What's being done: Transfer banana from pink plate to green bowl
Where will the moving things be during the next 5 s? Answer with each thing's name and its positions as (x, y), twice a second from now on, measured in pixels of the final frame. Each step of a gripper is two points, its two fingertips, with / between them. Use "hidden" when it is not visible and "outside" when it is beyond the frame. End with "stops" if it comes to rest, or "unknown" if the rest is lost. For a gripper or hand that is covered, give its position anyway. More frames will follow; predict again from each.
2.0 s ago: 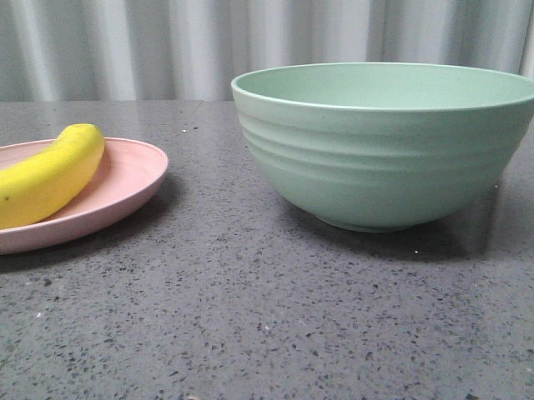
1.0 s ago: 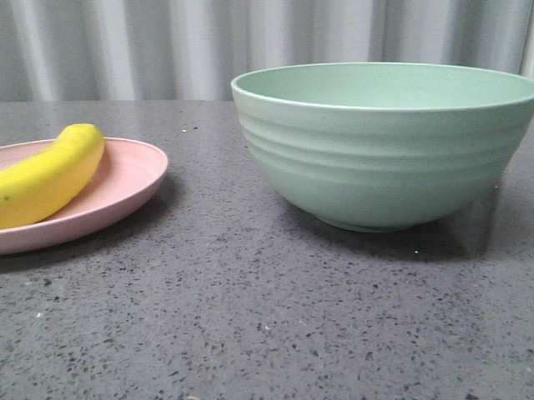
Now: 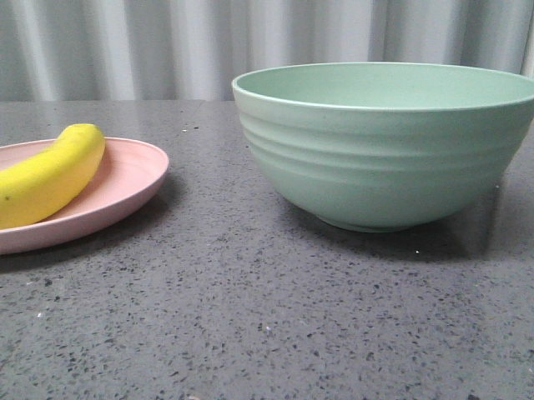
yellow banana: (35, 182) (35, 182) (35, 182) (35, 182) (35, 182) (35, 182) (35, 182) (35, 182) (36, 183) (45, 165) (108, 68)
left black gripper: outside outside outside outside outside outside outside (58, 185)/(10, 168) (60, 201)/(15, 182) (73, 180)/(29, 164) (167, 72)/(114, 57)

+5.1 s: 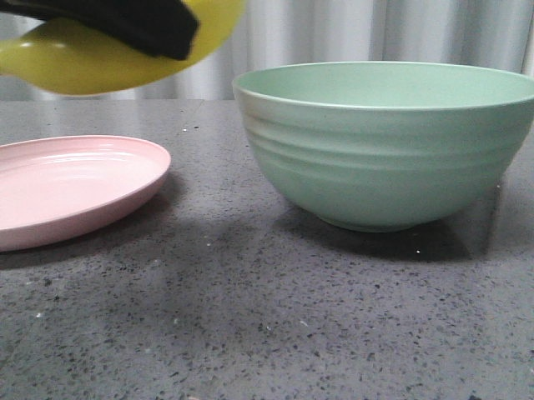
yellow banana: (124, 45) (180, 30) (181, 30) (252, 60) (307, 65) (361, 70) (419, 79) (461, 96) stops
left black gripper: (189, 46)/(135, 32) (284, 15)/(229, 5) (285, 14)/(231, 5) outside outside outside outside outside outside outside outside

